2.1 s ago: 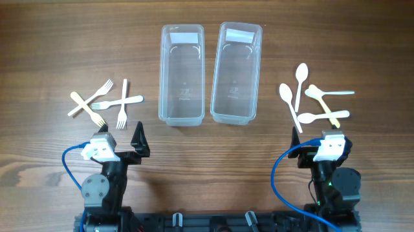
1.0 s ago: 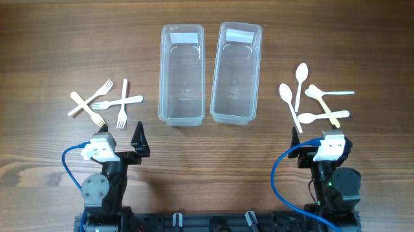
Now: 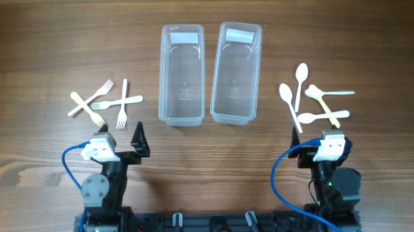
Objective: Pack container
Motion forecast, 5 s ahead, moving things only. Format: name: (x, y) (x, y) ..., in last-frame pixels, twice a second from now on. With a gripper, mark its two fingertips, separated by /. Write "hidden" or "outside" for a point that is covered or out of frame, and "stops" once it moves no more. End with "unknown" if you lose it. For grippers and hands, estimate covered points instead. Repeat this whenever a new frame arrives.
robot's right gripper: (295, 128)/(331, 126) (295, 128)/(331, 126) (295, 128)/(331, 126) (295, 128)/(331, 126) (299, 120)/(335, 121) (302, 68)/(340, 70) (289, 89)/(312, 88) (281, 105)/(294, 104) (284, 104)/(294, 102) (285, 101)/(298, 99) (281, 102)/(292, 100)

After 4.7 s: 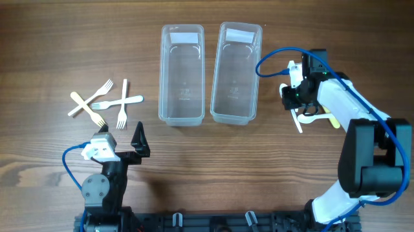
white plastic spoon: (291, 107) (291, 107) (288, 102) (251, 71) (233, 74) (230, 90) stops
robot's right gripper: (284, 101)/(296, 99) (281, 106)/(292, 104) (288, 99)/(288, 99) (255, 50)/(255, 49) (230, 62)/(252, 61) (291, 58)/(314, 66) (336, 91)/(346, 103) (340, 69)/(342, 84) (320, 82)/(322, 95) (325, 83)/(326, 97) (325, 88)/(328, 102)

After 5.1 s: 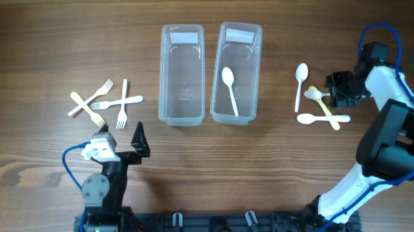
white plastic spoon: (328, 95) (328, 95) (342, 61) (289, 45) (246, 77) stops
yellow plastic spoon: (323, 108) (323, 108) (323, 108) (323, 108) (323, 108) (323, 108) (323, 108) (323, 108) (323, 108) (326, 101) (325, 68)
robot's right gripper: (326, 88)/(329, 103) (327, 89)/(328, 97) (330, 81)/(330, 81) (266, 41)/(267, 41) (240, 54)/(259, 54) (306, 68)/(327, 68) (316, 107)/(331, 106) (318, 103)/(335, 95) (314, 106)/(327, 100) (319, 103)/(319, 103) (337, 56)/(339, 55)

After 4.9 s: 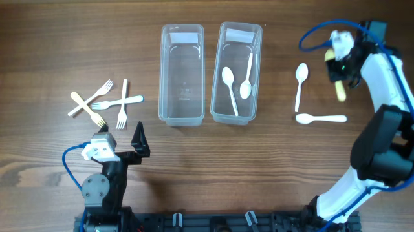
white plastic spoon: (246, 77) (246, 77) (247, 74) (247, 70) stops
yellow plastic spoon: (335, 75) (284, 42) (267, 59) (251, 76) (237, 90) stops
white plastic spoon: (300, 86) (300, 86) (300, 86) (300, 86) (301, 86) (295, 82) (249, 72) (227, 73) (225, 76) stops
robot's right gripper: (334, 69)/(335, 69) (275, 37)/(276, 37) (233, 50)/(250, 47) (301, 54)/(318, 60) (291, 89)/(307, 95) (305, 71)/(306, 71) (242, 43)/(243, 43) (278, 60)/(293, 56) (334, 83)/(342, 88) (319, 106)/(327, 123) (315, 116)/(322, 131)

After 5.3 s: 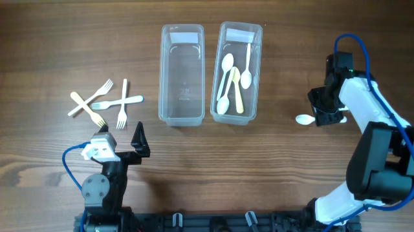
wide-handled white plastic spoon: (320, 119) (320, 119) (313, 63) (306, 6) (248, 39) (239, 66) stops
robot's left gripper: (107, 125)/(140, 123) (107, 125)/(140, 123) (107, 125)/(140, 123) (107, 125)/(140, 123) (107, 125)/(140, 123) (107, 125)/(140, 123) (107, 125)/(140, 123) (107, 125)/(140, 123) (91, 122)/(125, 114) (80, 40)/(116, 30) (106, 67)/(129, 63)
robot's right gripper: (315, 106)/(320, 122) (316, 118)/(319, 132) (319, 110)/(319, 112) (298, 5)/(299, 6) (241, 41)/(242, 41) (275, 25)/(301, 32) (322, 41)/(355, 46) stops

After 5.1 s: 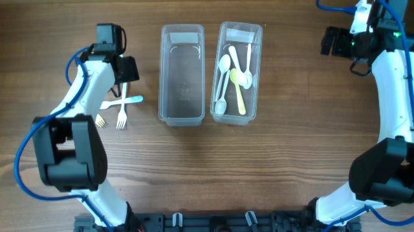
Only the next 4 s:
white plastic fork: (123, 105) (123, 105) (123, 105) (133, 102) (158, 96) (182, 90) (193, 87) stops
robot's left gripper: (111, 76)/(131, 72) (118, 84)/(135, 81) (114, 89)/(130, 86) (125, 91)/(127, 91) (113, 49)/(114, 49) (180, 45)/(183, 45) (140, 45)/(164, 42) (77, 65)/(105, 59) (75, 66)/(102, 71)

